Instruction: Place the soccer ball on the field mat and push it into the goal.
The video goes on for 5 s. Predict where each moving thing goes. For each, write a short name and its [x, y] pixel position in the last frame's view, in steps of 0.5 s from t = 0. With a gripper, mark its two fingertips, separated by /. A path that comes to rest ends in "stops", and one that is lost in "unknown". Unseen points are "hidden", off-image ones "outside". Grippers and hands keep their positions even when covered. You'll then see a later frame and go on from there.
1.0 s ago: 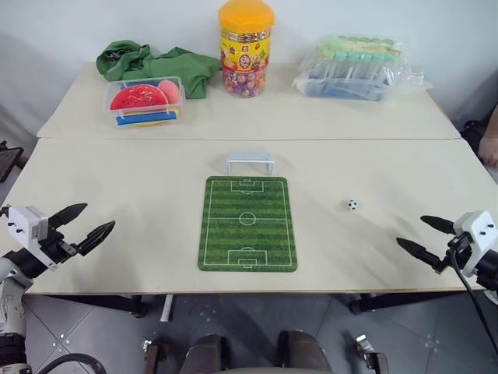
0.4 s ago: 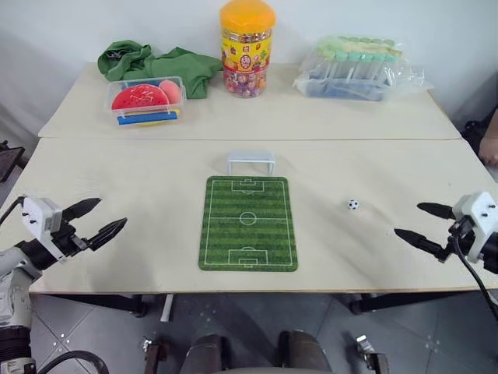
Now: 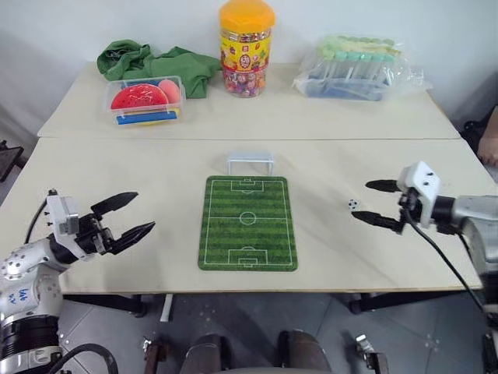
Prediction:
small black and white soccer ball: [353, 205] [353, 204] [334, 199] [293, 223] [252, 247] [244, 252] [244, 253] [244, 255] [244, 234] [246, 199] [247, 165]
left gripper: [138, 193]/[155, 222] [142, 207]/[159, 238] [145, 214]/[157, 248] [147, 223]/[158, 258] [150, 232]/[158, 268] [151, 233]/[158, 270] [152, 232]/[159, 269] [152, 232]/[159, 268] [146, 222]/[157, 257] [137, 207]/[152, 238] [128, 192]/[148, 218]
right gripper: [365, 185]/[351, 213] [349, 193]/[339, 213] [325, 192]/[322, 204] [283, 217]/[283, 229] [241, 242]/[244, 254] [233, 250]/[236, 261] [234, 255]/[237, 263] [236, 261]/[237, 266] [258, 244]/[257, 255] [300, 214]/[297, 237] [343, 183]/[337, 218]

